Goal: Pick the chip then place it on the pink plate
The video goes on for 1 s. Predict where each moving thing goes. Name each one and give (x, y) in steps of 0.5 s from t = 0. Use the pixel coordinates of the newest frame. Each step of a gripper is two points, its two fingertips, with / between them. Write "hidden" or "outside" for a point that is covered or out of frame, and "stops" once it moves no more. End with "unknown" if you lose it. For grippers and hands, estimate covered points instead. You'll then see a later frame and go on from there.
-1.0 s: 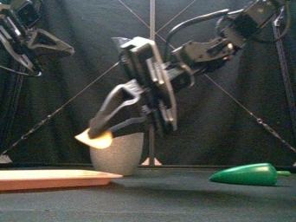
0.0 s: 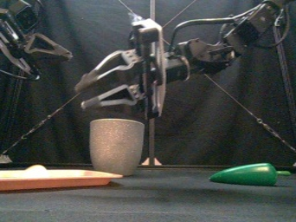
yellow chip: (36, 171) (24, 172) (28, 171)
left gripper: (72, 56)/(70, 58) (71, 60)/(69, 62) (70, 62)/(69, 63)
right gripper: (76, 90)/(82, 106) (162, 67)/(162, 80) (215, 43)/(209, 54)

